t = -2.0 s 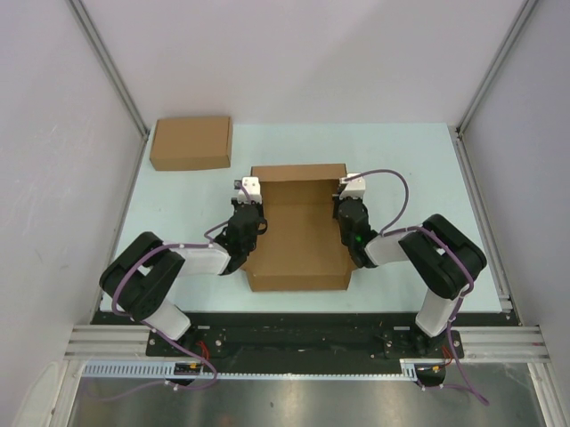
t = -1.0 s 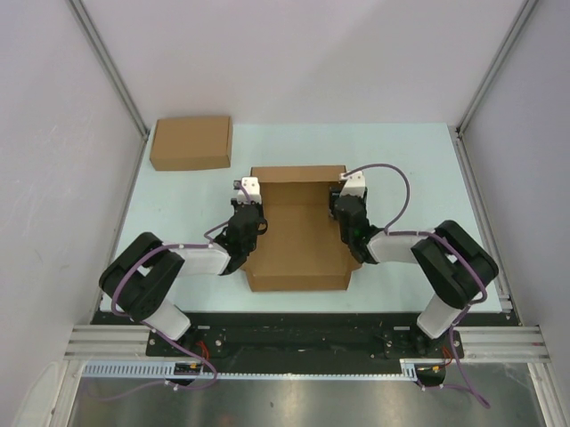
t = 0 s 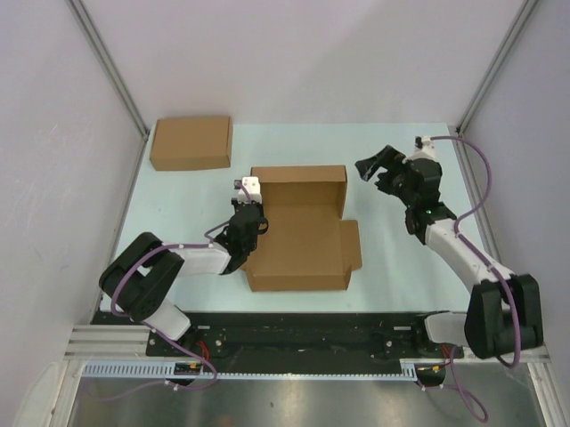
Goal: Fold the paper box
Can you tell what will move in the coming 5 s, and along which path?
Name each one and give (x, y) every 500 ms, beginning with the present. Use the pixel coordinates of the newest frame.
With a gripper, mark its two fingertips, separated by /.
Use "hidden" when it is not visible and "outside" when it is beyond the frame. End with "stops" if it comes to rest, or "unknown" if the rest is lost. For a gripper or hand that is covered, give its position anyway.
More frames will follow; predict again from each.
robot's left gripper: (254, 198)/(254, 198) (255, 197)/(255, 197) (251, 197)/(258, 197) (236, 181)/(259, 182) (225, 184)/(246, 178) (248, 183)/(258, 179) (250, 176)/(253, 174) (249, 176)/(252, 174) (253, 177)/(256, 175) (258, 179)/(261, 177) (257, 181)/(264, 177)
robot's right gripper: (357, 163)/(378, 173) (335, 169)/(350, 178) (333, 172)/(342, 176) (331, 172)/(341, 175) (330, 172)/(341, 176) (330, 172)/(341, 176) (329, 170)/(339, 175) (329, 169)/(337, 174) (329, 169)/(345, 179) (335, 171)/(348, 178) (348, 159)/(366, 170)

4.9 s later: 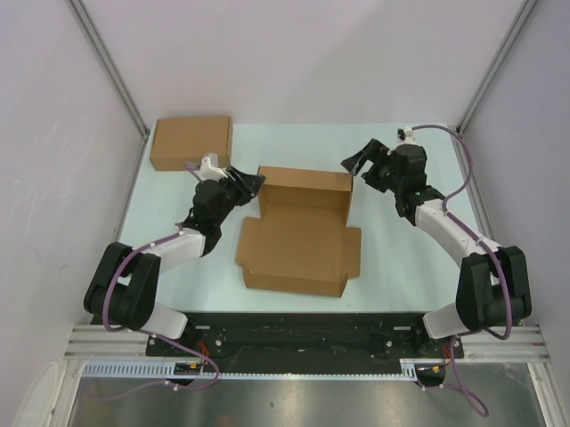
robot's left gripper: (256, 181)/(263, 177) (257, 182)/(264, 177) (256, 181)/(263, 177) (254, 180)/(261, 176) (252, 179)/(259, 175) (246, 179)/(255, 173) (216, 184)/(227, 177) (215, 213)/(226, 204) (231, 206)/(241, 198) (243, 199)/(252, 191) (206, 178)/(220, 169)
robot's right gripper: (343, 163)/(362, 174) (340, 170)/(357, 179) (341, 183)/(350, 187) (338, 180)/(345, 183) (335, 176)/(345, 181) (330, 177)/(350, 186) (333, 189)/(360, 189) (364, 207)/(383, 213) (350, 196)/(365, 203) (346, 186)/(362, 194) (355, 175)/(378, 183)

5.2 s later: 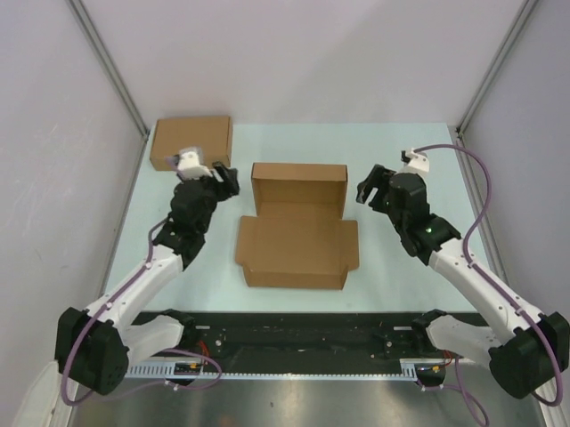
robot's left gripper: (213, 174)/(235, 170) (263, 174)/(288, 195) (293, 181)/(302, 199) (293, 171)/(295, 175) (290, 167)/(290, 167) (269, 121)/(271, 122) (257, 166)/(280, 187) (279, 176)/(292, 194) (285, 157)/(295, 172) (282, 156)/(293, 170) (287, 163)/(289, 167)
robot's right gripper: (360, 185)/(384, 192) (365, 203)/(389, 209) (370, 206)/(393, 213) (369, 210)/(391, 217) (372, 207)/(392, 214) (381, 193)/(401, 200) (377, 202)/(399, 210) stops

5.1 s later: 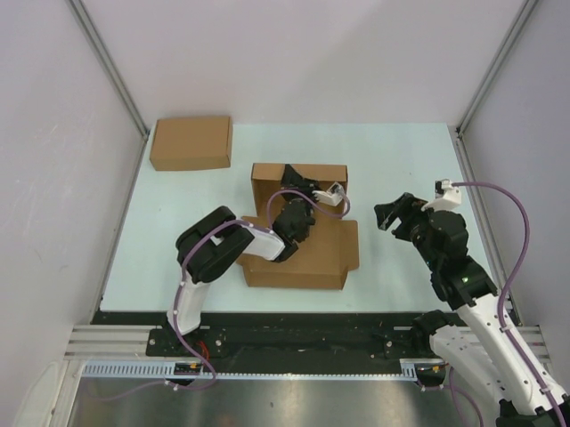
open brown cardboard box: (297, 228) (314, 204) (349, 149) (332, 150) (289, 199) (277, 219) (281, 212) (285, 202) (286, 193) stops
robot's left gripper: (289, 165)/(290, 167) (289, 163)/(289, 163) (280, 134)/(280, 134) (259, 152)/(259, 152) (265, 250)/(265, 249) (268, 255)/(281, 236) (271, 223)/(288, 204) (283, 181)/(302, 163) (247, 173)/(271, 158) (206, 221)/(231, 208) (197, 215)/(218, 201)
robot's right gripper: (377, 206)/(399, 212) (379, 205)/(401, 212) (407, 179)/(429, 185) (430, 175)/(453, 182) (425, 180)/(450, 187) (418, 178)/(445, 186) (398, 190)/(424, 195) (388, 204)/(413, 209) (370, 219)/(395, 222) (318, 241)/(342, 240) (315, 232)/(338, 235)

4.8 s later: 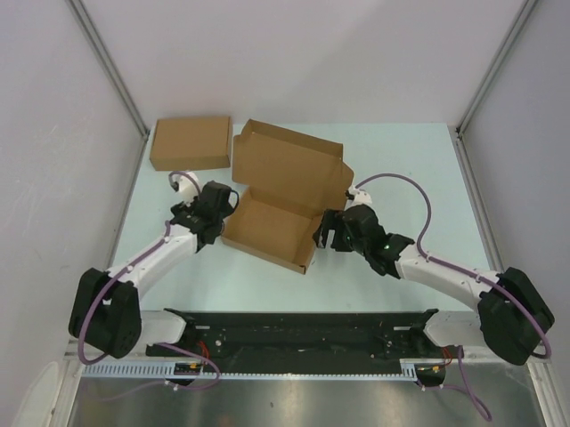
open brown cardboard box: (286, 193) (288, 194) (291, 194) (300, 196) (296, 198) stops
robot's left gripper: (195, 221)/(218, 205) (212, 219)/(227, 210) (226, 227)/(237, 222) (233, 235)/(244, 228) (232, 236)/(248, 226) (235, 239)/(252, 230) (237, 252)/(254, 246) (252, 250)/(252, 250) (253, 250)/(253, 250) (249, 250)/(254, 250) (243, 246)/(257, 244)
robot's right gripper: (315, 235)/(338, 237) (313, 230)/(330, 232) (319, 235)/(329, 236) (328, 241)/(340, 240) (337, 244)/(342, 243) (341, 244)/(341, 244) (340, 245)/(340, 245) (340, 245)/(340, 245) (340, 245)/(340, 245) (331, 250)/(346, 248) (335, 244)/(346, 243)

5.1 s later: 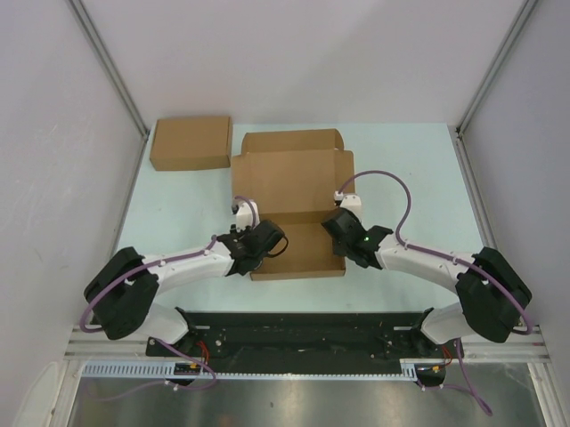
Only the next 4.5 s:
robot's left gripper: (245, 246)/(255, 244) (249, 248)/(249, 248) (251, 248)/(251, 248) (249, 249)/(252, 248) (240, 244)/(259, 240) (220, 222)/(242, 214) (189, 195)/(212, 177) (205, 183)/(225, 171) (215, 186)/(233, 177) (223, 188)/(238, 182)
robot's right gripper: (338, 244)/(343, 244) (340, 245)/(340, 245) (337, 246)/(337, 246) (336, 245)/(337, 245) (328, 240)/(350, 239) (348, 201)/(374, 204) (355, 170)/(377, 178) (343, 171)/(363, 177) (340, 180)/(349, 182) (339, 180)/(342, 180)

